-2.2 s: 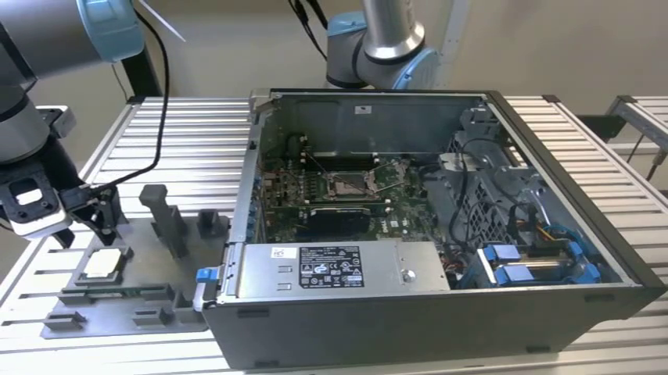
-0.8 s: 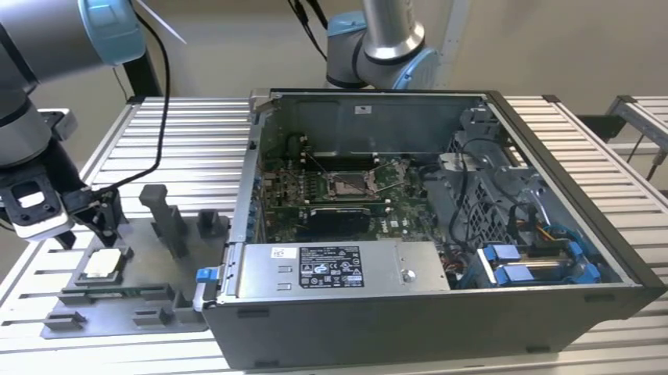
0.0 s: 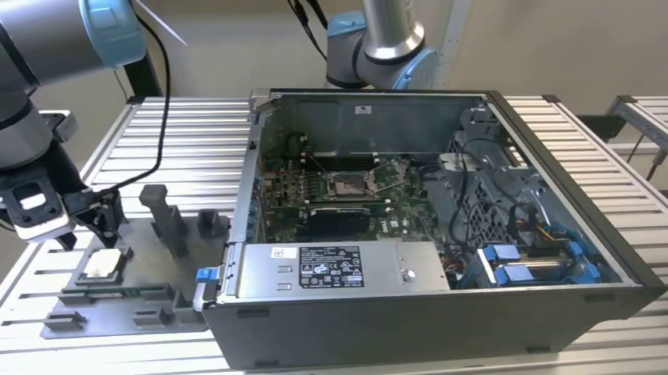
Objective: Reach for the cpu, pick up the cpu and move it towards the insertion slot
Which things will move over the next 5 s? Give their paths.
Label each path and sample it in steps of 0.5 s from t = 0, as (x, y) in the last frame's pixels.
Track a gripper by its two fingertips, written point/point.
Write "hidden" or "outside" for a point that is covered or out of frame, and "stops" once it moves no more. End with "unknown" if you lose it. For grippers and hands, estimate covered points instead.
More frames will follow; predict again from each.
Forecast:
gripper: (118, 236)/(51, 239) (119, 237)/(52, 239) (119, 238)/(52, 241) (120, 241)/(54, 243) (121, 243)/(55, 246) (122, 245)/(57, 248) (123, 246)/(58, 249) stops

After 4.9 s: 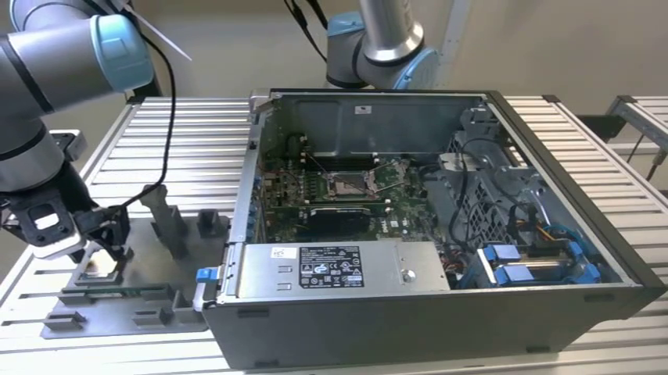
gripper: (124, 249)/(60, 251) (125, 250)/(61, 253) (126, 252)/(62, 254) (126, 253)/(63, 256) (126, 254)/(64, 257) (127, 255)/(64, 258) (127, 256)/(65, 258) (127, 256)/(65, 259) (127, 256)/(65, 259) (109, 260)/(88, 261) (100, 262)/(100, 262)

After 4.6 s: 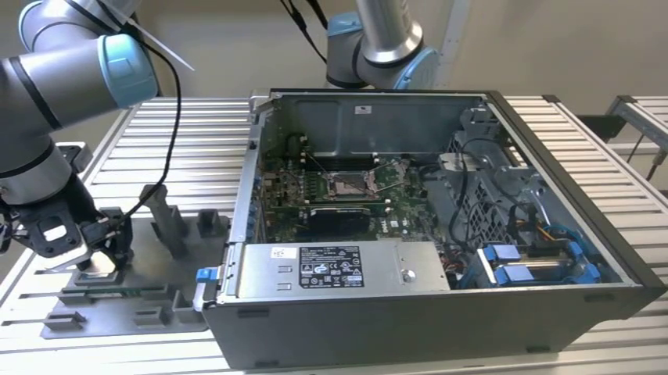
silver square CPU: (102, 264) (99, 260) (96, 256) (93, 252) (90, 249) (87, 245) (84, 241) (81, 237) (77, 233) (74, 229) (72, 227)
gripper: (100, 262)/(100, 262) (100, 262)/(100, 262) (98, 259)/(98, 259) (95, 254)/(95, 254) (91, 250)/(91, 250) (88, 246)/(88, 246) (86, 242)/(86, 242) (83, 239)/(83, 239) (80, 235)/(80, 235) (78, 232)/(78, 232) (76, 229)/(76, 229)

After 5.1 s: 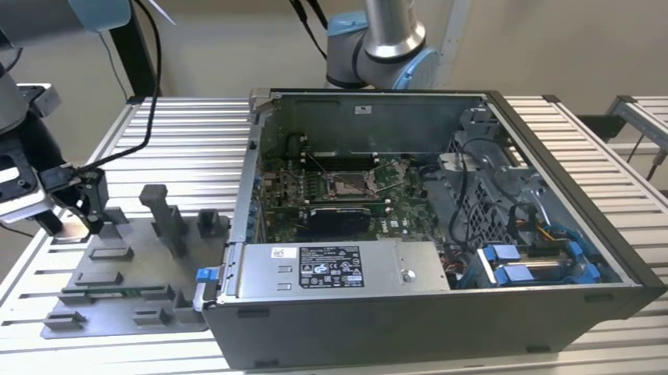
silver square CPU: (72, 227) (70, 225) (68, 223) (67, 221) (65, 219) (63, 217) (62, 216) (60, 214) (59, 213) stops
gripper: (76, 229)/(76, 229) (74, 226)/(74, 226) (72, 224)/(72, 224) (71, 222)/(71, 222) (69, 220)/(69, 220) (68, 218)/(68, 218) (67, 217)/(67, 217) (66, 216)/(66, 216) (65, 214)/(65, 214) stops

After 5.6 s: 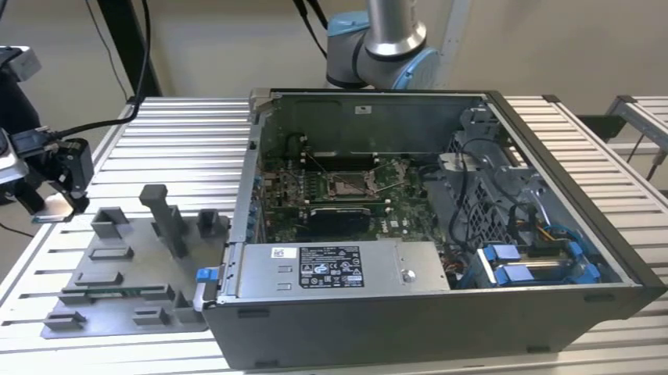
silver square CPU: (54, 207) (52, 205) (50, 202) (48, 200) (45, 197) (42, 193) (38, 189) (35, 185) (31, 181) (28, 176) (24, 171)
gripper: (61, 208)/(61, 208) (59, 206)/(59, 206) (58, 204)/(58, 204) (56, 201)/(56, 201) (53, 198)/(53, 198) (49, 193)/(49, 193) (47, 189)/(47, 189) (44, 185)/(44, 185) (41, 181)/(41, 181) (38, 177)/(38, 177) (35, 173)/(35, 173)

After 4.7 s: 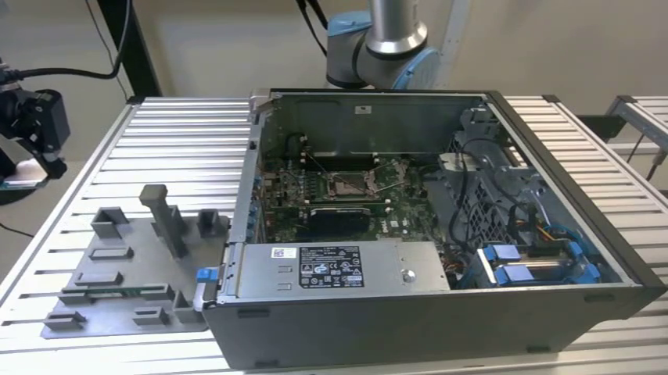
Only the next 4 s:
silver square CPU: (26, 174) (23, 169) (19, 164) (16, 158) (13, 155) (12, 154) (12, 154) (16, 154) (22, 154)
gripper: (37, 175)/(37, 175) (33, 171)/(33, 171) (29, 166)/(29, 166) (25, 160)/(25, 160) (22, 156)/(22, 156) (22, 156)/(22, 156) (22, 156)/(22, 156) (24, 156)/(24, 156) (31, 156)/(31, 156)

